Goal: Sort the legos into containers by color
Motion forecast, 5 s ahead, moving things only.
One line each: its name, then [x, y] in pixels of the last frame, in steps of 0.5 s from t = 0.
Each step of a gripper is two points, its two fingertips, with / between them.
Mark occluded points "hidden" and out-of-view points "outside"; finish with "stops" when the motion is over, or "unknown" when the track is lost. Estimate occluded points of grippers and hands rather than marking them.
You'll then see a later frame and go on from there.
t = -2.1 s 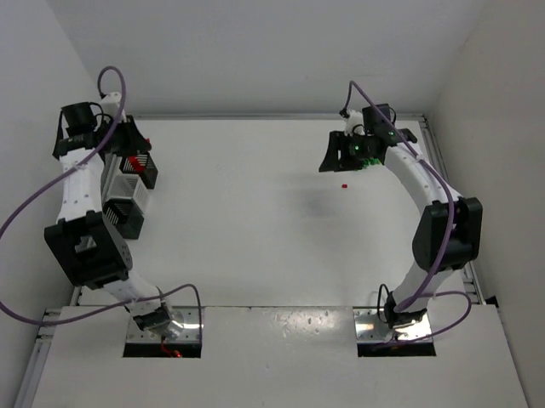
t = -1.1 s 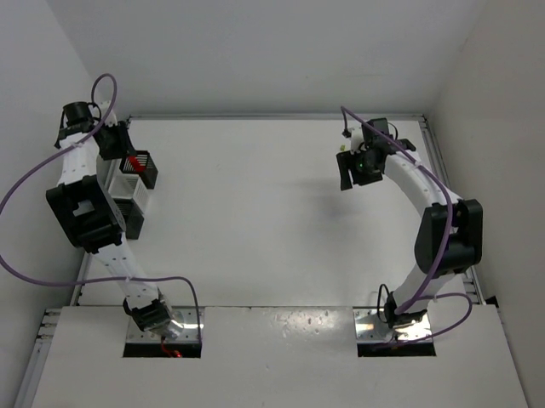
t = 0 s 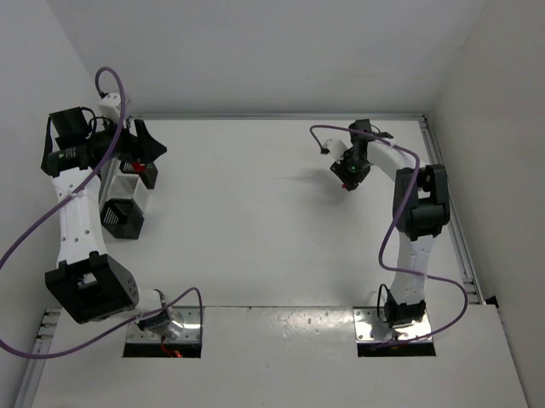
small red lego: [344, 185] hidden hidden hidden hidden hidden [270, 218] [262, 228] [261, 230] hidden hidden
robot's left gripper: [145, 143]/[164, 148] [149, 143]/[167, 149] [150, 145]/[168, 150] [151, 147]/[169, 151] [162, 159]/[177, 164] [215, 200]/[223, 212] [243, 206]/[245, 225] [256, 220]/[255, 234] [259, 220]/[258, 234] [260, 221]/[259, 230] [259, 229]/[259, 231]
robot's right gripper: [350, 188]/[355, 183] [346, 189]/[349, 181] [346, 189]/[348, 183] [346, 187]/[347, 185] [338, 194]/[339, 193] [296, 197]/[296, 197] [272, 218]/[271, 218] [264, 228]/[264, 228] [262, 230]/[262, 230] stops

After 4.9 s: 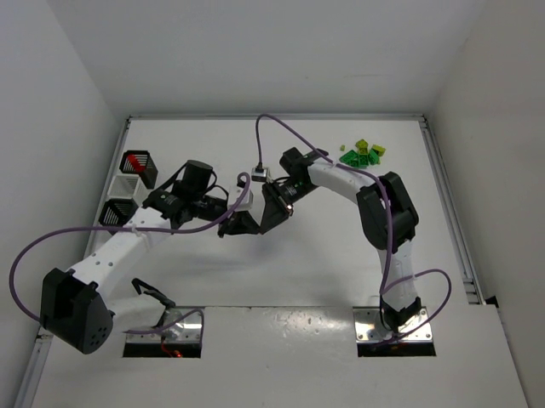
small red lego: hidden [263, 231] [243, 218] [185, 176] hidden hidden hidden hidden hidden hidden hidden
robot's left gripper: [259, 229]/[259, 231] [260, 228]/[260, 229] [247, 221]/[247, 222] [183, 175]/[184, 176] [139, 153]/[140, 154] [133, 162]/[136, 162] [127, 154]/[140, 155] [122, 121]/[152, 134] [149, 143]/[172, 150] [152, 144]/[176, 151] [154, 143]/[178, 151]
robot's right gripper: [260, 231]/[260, 232] [259, 228]/[260, 231] [267, 216]/[269, 218] [287, 196]/[296, 192] [298, 196]/[308, 190] [300, 195]/[310, 188] [307, 196]/[318, 189] [349, 150]/[364, 145] [376, 144]/[381, 143] [373, 151]/[380, 149] [371, 156]/[378, 154]

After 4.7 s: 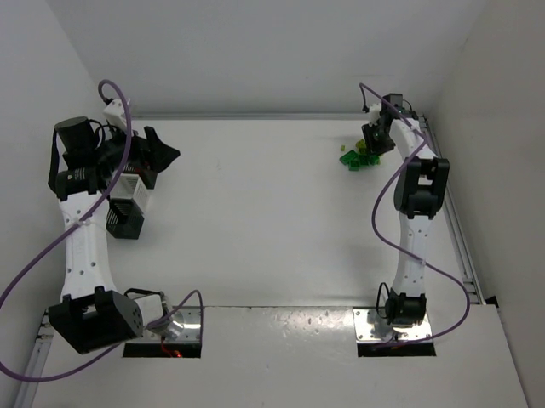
long green lego brick: [373, 157] [373, 158] [373, 160] [366, 167] [320, 180] [282, 202] [263, 221] [257, 228] [255, 229] [255, 233] [223, 216]
robot's left gripper: [154, 143]/[178, 151] [155, 143]/[179, 151] [155, 143]/[179, 151] [160, 154]/[184, 165] [200, 192]/[213, 207] [231, 197]/[237, 223] [246, 207]/[247, 236] [253, 215]/[252, 239] [256, 224]/[255, 234] [255, 227]/[255, 236] [224, 208]/[228, 214]
robot's right gripper: [371, 156]/[378, 154] [371, 156]/[380, 154] [372, 160]/[380, 158] [369, 167]/[376, 165] [319, 174]/[323, 176] [279, 205]/[280, 208] [263, 220]/[263, 223] [255, 230]/[255, 233] [255, 229]/[255, 233] [257, 224]/[257, 230] [288, 182]/[296, 183]

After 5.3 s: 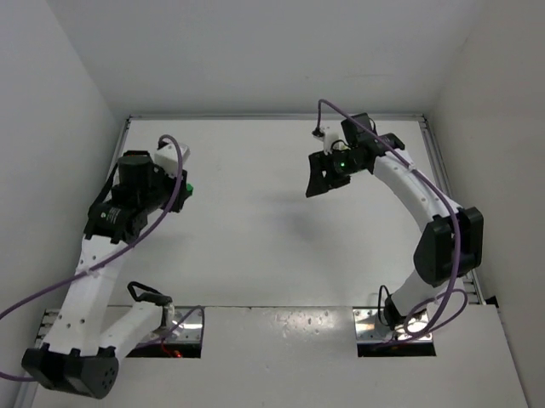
long green lego brick: [186, 190] [123, 180] [115, 181] [115, 179] [125, 189] [129, 194] [129, 194] [129, 194] [129, 194] [129, 194] hidden
green lego brick: hidden hidden hidden hidden hidden [350, 166] [350, 166] [350, 166] [350, 168] [347, 178] [325, 196]
square green lego brick: hidden hidden hidden hidden hidden [359, 161] [359, 161] [359, 161] [359, 164] [355, 174] [334, 194]
robot's left gripper: [178, 189]/[186, 192] [117, 177]/[126, 177] [106, 184]/[114, 183] [111, 180]/[118, 179] [105, 171]/[122, 170] [124, 150]/[145, 156] [132, 158]/[152, 163] [133, 157]/[153, 163] [134, 157]/[154, 162] [138, 164]/[157, 168] [181, 204]/[192, 216]
robot's right gripper: [309, 194]/[321, 189] [328, 195]/[342, 189] [329, 199]/[343, 192] [329, 201]/[347, 192] [333, 198]/[354, 188] [346, 176]/[367, 166] [343, 164]/[367, 159] [346, 169]/[371, 167] [344, 165]/[367, 164] [346, 180]/[362, 180] [321, 198]/[331, 197]

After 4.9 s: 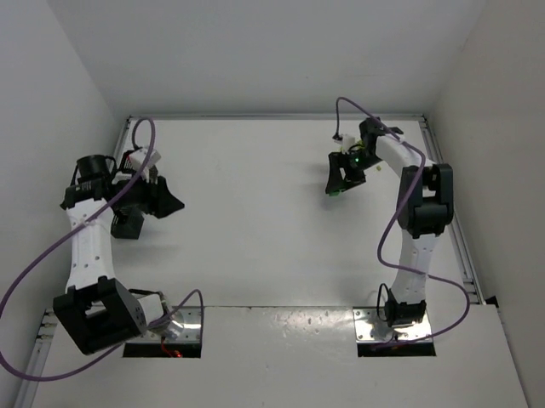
green lego brick: [333, 192] [289, 215] [264, 227] [255, 234] [252, 238] [250, 240] [250, 241] [251, 241] hidden [229, 225] [146, 192]
square green lego brick: [341, 189] [297, 219] [273, 232] [264, 239] [262, 242] [261, 244] [260, 245] [261, 246] [263, 257] [259, 288] [256, 295]
robot's left gripper: [170, 194]/[183, 204] [212, 220]/[216, 239] [240, 217]/[240, 240] [253, 213]/[253, 235] [257, 230]/[254, 251] [257, 231]/[254, 247] [257, 234]/[254, 247] [256, 239]/[254, 246] [255, 240]/[254, 247] [234, 220]/[235, 226] [134, 172]/[140, 174]
robot's right gripper: [328, 192]/[341, 191] [294, 220]/[297, 219] [268, 233]/[269, 233] [261, 241]/[261, 242] [260, 242]/[260, 243] [258, 246]/[258, 247] [257, 246]/[258, 247] [258, 246]/[259, 247] [258, 247]/[260, 247] [268, 234]/[274, 234] [280, 219]/[292, 210]

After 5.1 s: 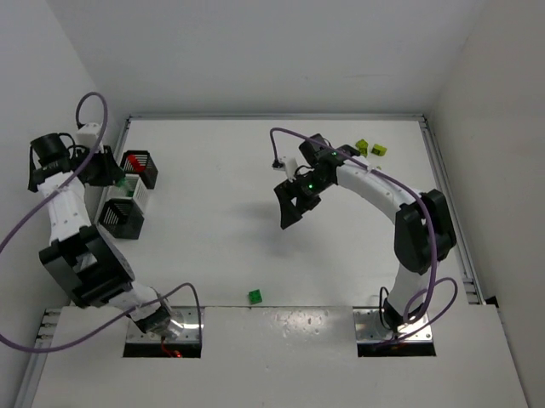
square green lego brick: [255, 297] [255, 297] [255, 297] [255, 297] [255, 297] hidden hidden hidden hidden hidden [209, 156]
robot's left gripper: [118, 173]/[123, 173] [113, 177]/[119, 177] [114, 180]/[127, 179] [149, 179]/[162, 190] [225, 260]/[218, 282] [269, 285]/[250, 300] [268, 297]/[246, 308] [264, 288]/[246, 297] [261, 291]/[252, 295] [266, 257]/[261, 267] [189, 152]/[197, 160]
robot's right gripper: [283, 226]/[296, 215] [282, 232]/[293, 219] [280, 244]/[290, 228] [289, 236]/[304, 224] [325, 209]/[344, 209] [330, 205]/[348, 206] [330, 204]/[347, 205] [330, 203]/[347, 205] [330, 201]/[347, 204] [336, 187]/[355, 187] [338, 148]/[359, 149]

